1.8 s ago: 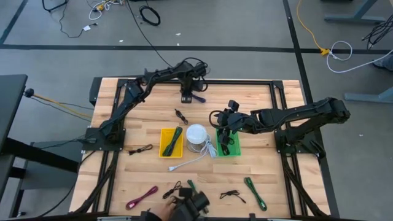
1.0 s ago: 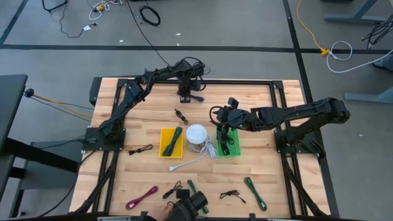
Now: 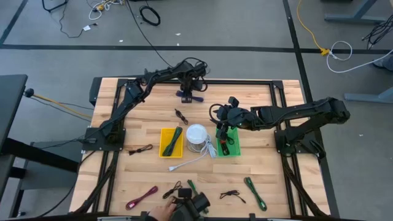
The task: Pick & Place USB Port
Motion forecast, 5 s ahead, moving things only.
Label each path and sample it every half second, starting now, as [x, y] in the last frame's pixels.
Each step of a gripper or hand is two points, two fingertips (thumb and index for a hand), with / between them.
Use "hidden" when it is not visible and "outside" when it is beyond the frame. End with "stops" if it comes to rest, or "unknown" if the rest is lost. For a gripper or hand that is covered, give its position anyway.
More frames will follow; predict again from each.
purple cable bundle: [190, 96] [190, 96] [188, 94] [181, 93] [173, 100] [171, 125] [168, 135] [167, 136] [169, 138] stops
black camera: [190, 207] [186, 204] [183, 203] [176, 204] hidden hidden hidden hidden hidden hidden hidden
human hand: [174, 207]/[174, 199] [169, 208]/[171, 202] [164, 210]/[167, 204] [154, 215]/[156, 211] outside outside outside outside outside outside outside
robot's left gripper: [187, 93]/[187, 98] [188, 95]/[189, 99] [186, 97]/[186, 98] [180, 93]/[180, 93] [169, 105]/[169, 106] [170, 132]/[170, 133] [169, 139]/[169, 139] [168, 140]/[168, 140] [170, 142]/[171, 143] [170, 142]/[171, 143] [171, 129]/[172, 131]
robot's right gripper: [210, 120]/[213, 112] [210, 120]/[213, 112] [206, 121]/[209, 113] [207, 119]/[210, 111] [211, 114]/[214, 106] stops

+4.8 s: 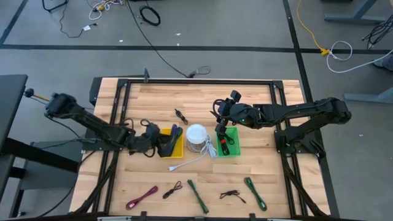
small black cable: [181, 117] [181, 117] [181, 117] [181, 117] [181, 117] [181, 117] [180, 114] [177, 102] [181, 98] [193, 109] [195, 111]
robot's left gripper: [172, 136]/[173, 138] [167, 115]/[168, 116] [168, 103]/[168, 105] [172, 105]/[172, 110] [178, 106]/[176, 112] [178, 111]/[175, 117] [176, 111]/[176, 111] [171, 96]/[171, 97] [178, 104]/[178, 104] [191, 113]/[191, 114] [195, 116]/[195, 117]
robot's right gripper: [210, 111]/[214, 104] [210, 112]/[214, 104] [210, 111]/[214, 104] [210, 113]/[214, 105] [210, 114]/[213, 106] [210, 114]/[213, 106] [209, 115]/[213, 107] [209, 115]/[213, 107] [206, 112]/[210, 105] [198, 115]/[201, 106] [193, 115]/[196, 107]

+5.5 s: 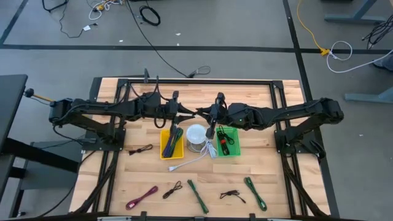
small black cable: [197, 113] [217, 121] [223, 133] stops
robot's left gripper: [195, 114]/[195, 117] [192, 105]/[192, 108] [191, 105]/[191, 108] stops
robot's right gripper: [196, 111]/[196, 110] [216, 117]/[216, 116] [224, 140]/[225, 140] [228, 145]/[229, 145] [226, 146]/[231, 141] [223, 157]/[226, 151] [236, 184]/[240, 181] [247, 190]/[251, 188] [253, 191]/[258, 189] [253, 194]/[257, 191] [251, 185]/[251, 185]

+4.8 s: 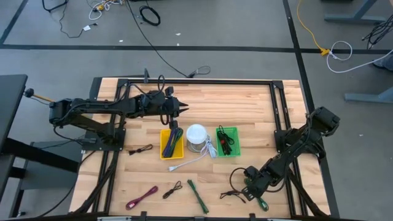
green cable bundle: [256, 194] [245, 171] [226, 135] [208, 111] [199, 105] [195, 103] [192, 98] [182, 99] [171, 115] [172, 126] [172, 137]
robot's left gripper: [188, 105]/[189, 108] [188, 105]/[189, 108] [194, 107]/[194, 110] [196, 105]/[196, 108] [196, 103]/[196, 109] [196, 102]/[196, 109] [195, 101]/[196, 102] [183, 97]/[183, 98] [168, 121]/[169, 122] [171, 138]/[171, 138] [172, 145]/[173, 145]
robot's right gripper: [253, 192]/[253, 192] [243, 171]/[243, 171] [222, 133]/[222, 133] [209, 107]/[209, 107] [196, 105]/[196, 105] [192, 106]/[192, 105] [193, 105]/[194, 102] [204, 101]/[207, 94] [212, 94]/[215, 89] stops

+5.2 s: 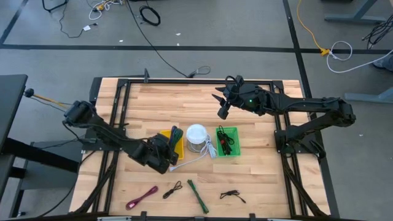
small black cable: hidden hidden hidden hidden hidden hidden [141, 150] [141, 151] hidden [170, 128] [184, 124]
robot's left gripper: [173, 147]/[174, 147] [172, 145]/[175, 147] [173, 141]/[177, 145] [144, 143]/[146, 148] [138, 143]/[140, 148] [139, 143]/[141, 148] [142, 153]/[143, 158] [144, 154]/[144, 158] [147, 147]/[147, 147] [161, 127]/[161, 128] [186, 123]/[186, 123]
robot's right gripper: [212, 95]/[215, 89] [212, 95]/[215, 89] [213, 96]/[216, 91] [213, 97]/[216, 92] [211, 100]/[213, 95] [210, 100]/[213, 94] [210, 100]/[213, 95] [210, 100]/[213, 95] [211, 101]/[214, 96] [211, 106]/[214, 101] [204, 119]/[205, 112]

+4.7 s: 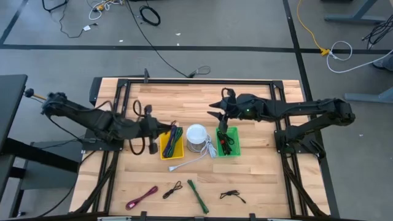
small black cable: [170, 128] [193, 122] [202, 120] [201, 114] [201, 111] [202, 114] [204, 115] [223, 121] [227, 137] [227, 140] [227, 140]
robot's left gripper: [172, 127]/[172, 127] [195, 123]/[195, 123] [205, 119]/[205, 120] [203, 111]/[203, 111] [202, 109]/[202, 109] [204, 113]/[204, 114] [204, 112]/[204, 115] [201, 109]/[201, 112] [201, 108]/[201, 111] [200, 108]/[201, 111] [198, 106]/[198, 109]
robot's right gripper: [208, 112]/[209, 106] [203, 120]/[204, 113] [202, 118]/[203, 111] [203, 114]/[205, 107] [204, 112]/[206, 105] [203, 112]/[204, 108] [206, 108]/[206, 108] [224, 116]/[224, 116] [229, 135]/[229, 135] [229, 135]/[230, 133] [226, 142]/[227, 138]

